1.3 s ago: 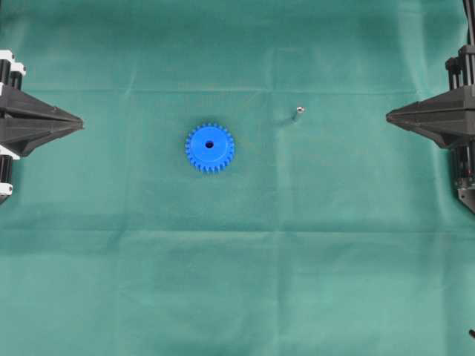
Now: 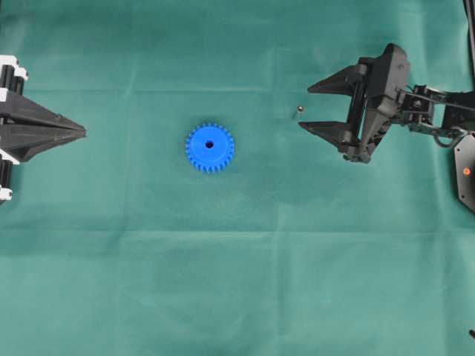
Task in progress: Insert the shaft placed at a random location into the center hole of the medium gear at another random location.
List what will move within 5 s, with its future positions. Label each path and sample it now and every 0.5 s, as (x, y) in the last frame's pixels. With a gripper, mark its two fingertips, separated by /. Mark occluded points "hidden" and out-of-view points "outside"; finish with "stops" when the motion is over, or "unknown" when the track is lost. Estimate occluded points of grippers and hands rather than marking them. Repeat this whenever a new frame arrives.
small metal shaft: (298, 114) (298, 114) (298, 114) (298, 114) (297, 108) (283, 110) (247, 124) (211, 137) (208, 139) stops
robot's right gripper: (298, 127)/(307, 87) (288, 128)/(299, 91) (293, 113)/(295, 107) (293, 113)/(295, 106) (292, 102)/(294, 96) (291, 104)/(293, 97) (240, 123)/(241, 116) (202, 137)/(203, 130) (199, 140)/(200, 133) (198, 142)/(199, 136) (196, 138)/(197, 131)

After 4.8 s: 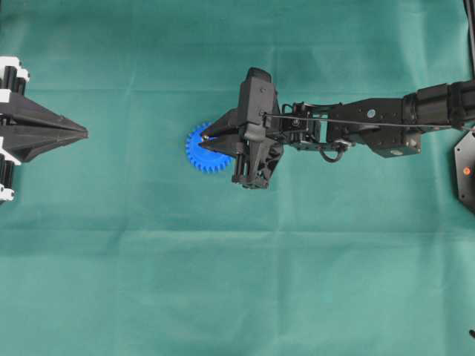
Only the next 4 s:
robot's right gripper: (197, 142)/(198, 135) (196, 136)/(197, 129) (199, 139)/(200, 132) (199, 141)/(200, 134) (201, 144)/(202, 137) (201, 144)/(202, 137) (199, 161)/(204, 124) (197, 150)/(202, 111) (218, 151)/(223, 111)

